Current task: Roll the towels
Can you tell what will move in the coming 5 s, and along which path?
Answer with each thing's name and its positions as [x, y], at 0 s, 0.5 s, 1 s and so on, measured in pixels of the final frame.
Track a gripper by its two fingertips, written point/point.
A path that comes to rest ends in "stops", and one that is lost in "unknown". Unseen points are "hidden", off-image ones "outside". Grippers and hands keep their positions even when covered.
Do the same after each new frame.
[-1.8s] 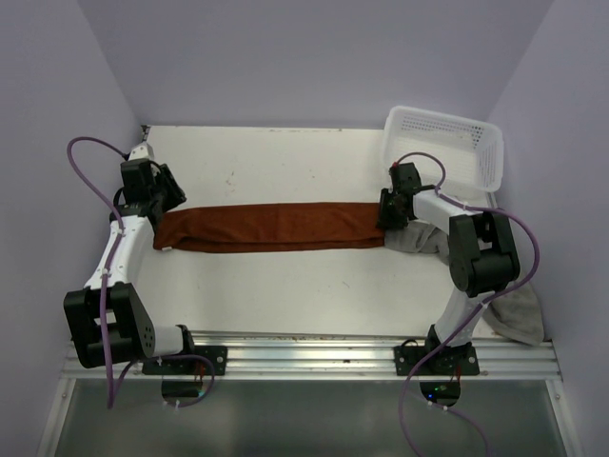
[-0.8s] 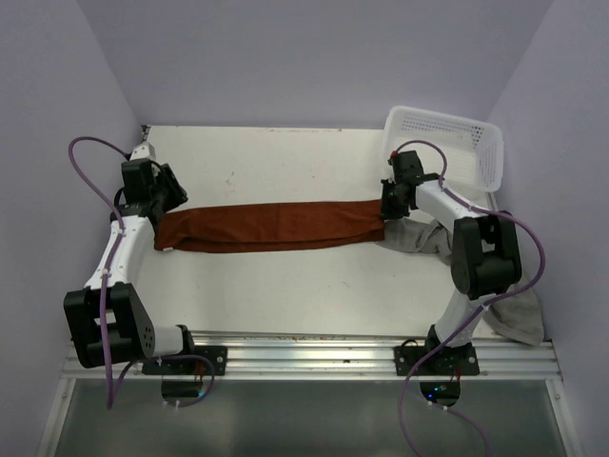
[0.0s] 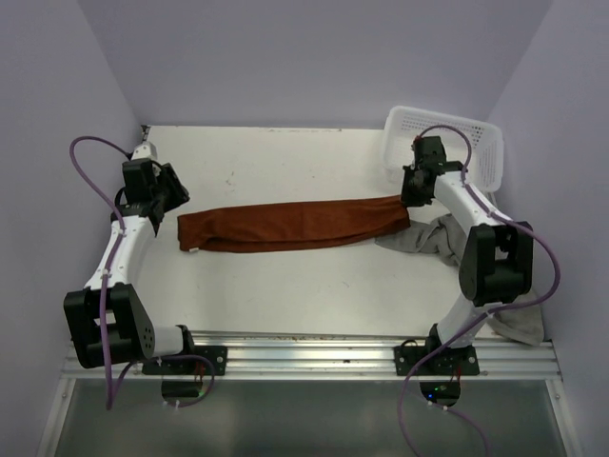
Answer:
rust-brown towel: [293, 225] [304, 224] [305, 224] [305, 225] [304, 225] [303, 225] [302, 225] [307, 224] [318, 223] [334, 221] [316, 221]
robot's left gripper: [173, 197]/[186, 192] [182, 207]/[193, 202] [188, 224]/[197, 220] [191, 223]/[198, 220] [191, 223]/[192, 223] [189, 213]/[189, 213] [181, 215]/[192, 208] [179, 199]/[195, 192] [207, 199]/[225, 195] [215, 196]/[234, 193] [205, 191]/[225, 188]
robot's right gripper: [406, 204]/[406, 204] [416, 197]/[416, 197] [412, 206]/[412, 206] [410, 208]/[410, 208] [410, 209]/[410, 209] [410, 209]/[410, 209] [408, 209]/[409, 209] [411, 205]/[411, 205] [431, 188]/[431, 188] [438, 173]/[438, 173] [359, 162]/[359, 162]

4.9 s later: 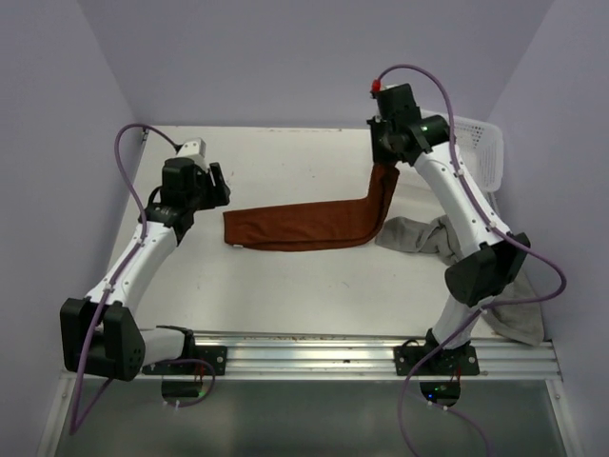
rust-brown towel: [319, 220] [305, 224] [294, 225] [289, 225] stops
robot's left gripper: [208, 193]/[229, 190] [199, 190]/[221, 187] [194, 188]/[216, 184] [194, 188]/[216, 184] [194, 188]/[217, 185] [195, 188]/[218, 184] [197, 188]/[219, 185] [196, 188]/[219, 184] [208, 196]/[230, 192] [220, 238]/[235, 234] [223, 239]/[235, 236]
robot's right gripper: [380, 156]/[380, 156] [307, 181]/[307, 181] [278, 193]/[278, 193] [264, 185]/[264, 185] [256, 191]/[256, 191] [247, 202]/[247, 202] [234, 222]/[238, 222] [241, 218]/[249, 218] [318, 200]/[327, 202] [332, 210]/[333, 210] [326, 196]/[326, 196]

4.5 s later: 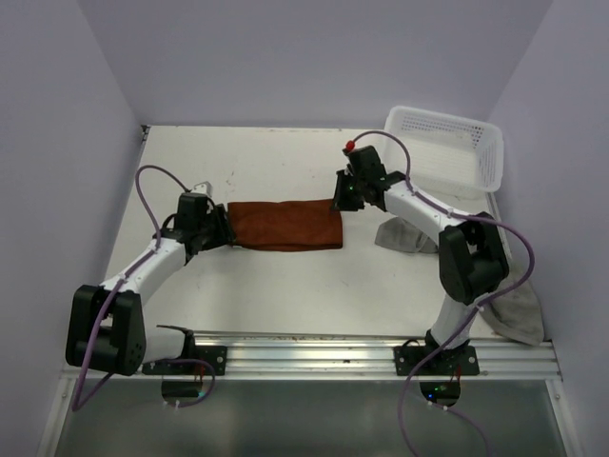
robot's left gripper: [220, 239]/[235, 235] [223, 240]/[235, 236] [229, 239]/[235, 238] [231, 244]/[231, 244] [226, 245]/[227, 245] [220, 255]/[230, 251] [213, 234]/[228, 229] [232, 193]/[246, 190] [315, 184]/[330, 186] [332, 193]/[347, 196] [335, 206]/[348, 209]
robot's right gripper: [331, 208]/[332, 208] [326, 197]/[326, 197] [331, 197]/[331, 197] [331, 203]/[331, 203] [330, 202]/[330, 202] [330, 202]/[330, 202] [322, 199]/[329, 199] [346, 212]/[355, 215] [341, 231]/[350, 235] [334, 236]/[338, 239] [335, 240]/[335, 241]

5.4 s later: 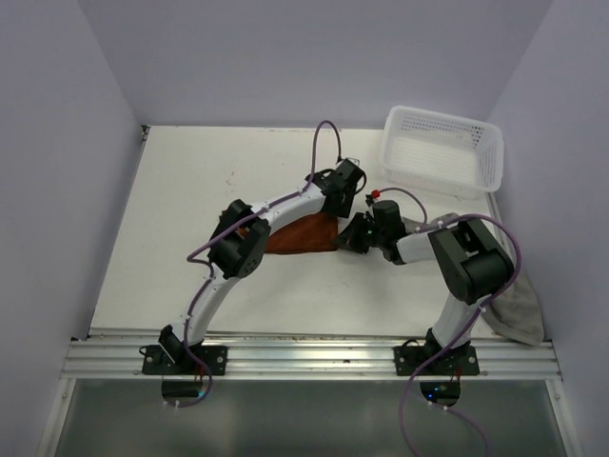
rust-brown towel: [280, 229] [279, 230] [279, 230] [286, 235] [298, 248] [297, 250] [297, 251] [296, 253] [294, 253] [289, 253] [287, 253]
robot's left gripper: [331, 210]/[343, 213] [327, 208]/[337, 211] [331, 207]/[336, 209] [333, 209]/[336, 210] [344, 219]/[347, 220] [346, 220]/[348, 221] [351, 216]/[352, 217] [347, 216]/[348, 216] [341, 218]/[342, 218] [334, 221]/[334, 221] [327, 221]/[328, 221]
robot's right gripper: [332, 243]/[332, 243] [330, 245]/[330, 245] [329, 246]/[329, 246] [343, 250]/[343, 250] [358, 260]/[358, 261] [358, 266]/[359, 266] [360, 263]/[360, 263] [354, 262]/[354, 262] [352, 264]/[352, 264] [343, 266]/[344, 266] [335, 265]/[337, 265]

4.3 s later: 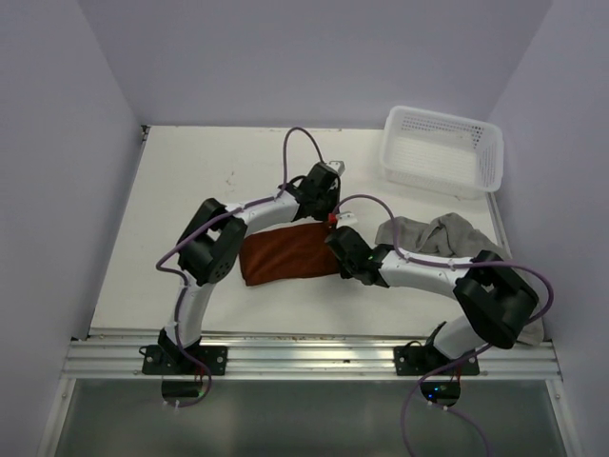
robot's left gripper: [338, 218]/[339, 218] [330, 221]/[330, 221] [326, 221]/[326, 221] [323, 221]/[323, 221] [323, 221]/[323, 221] [323, 221]/[323, 221] [322, 220]/[322, 220] [319, 218]/[324, 219] [321, 210]/[326, 211] [327, 212]/[337, 211] [334, 220]/[344, 218]
robot's right gripper: [346, 265]/[346, 265] [339, 265]/[339, 265] [333, 262]/[339, 261] [344, 247]/[354, 248] [332, 252]/[341, 255] [330, 257]/[338, 260] [332, 261]/[333, 261] [341, 260]/[342, 260] [349, 261]/[350, 260] stops

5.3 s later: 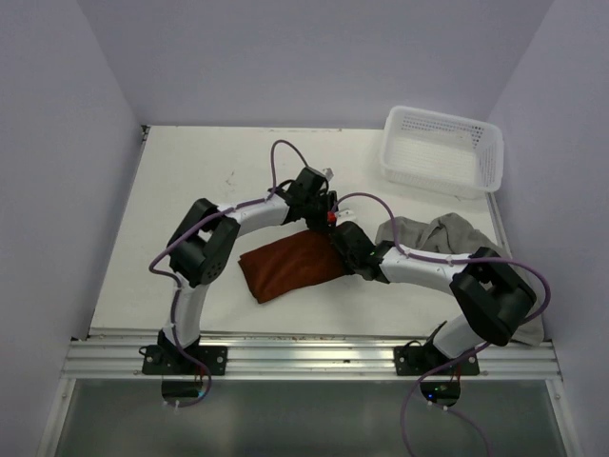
robot's left gripper: [333, 230]/[343, 229] [332, 229]/[342, 229] [329, 230]/[335, 231] [331, 231]/[331, 231] [328, 230]/[328, 230] [329, 231]/[329, 231] [324, 238]/[324, 238] stops
robot's right gripper: [348, 261]/[350, 260] [348, 261]/[349, 260] [345, 259]/[346, 259] [346, 260]/[347, 260] [345, 266]/[346, 265] [344, 268]/[345, 267] [343, 273]/[344, 272] [337, 274]/[339, 272] [331, 269]/[341, 264] [335, 254]/[350, 253] [331, 266]/[346, 265]

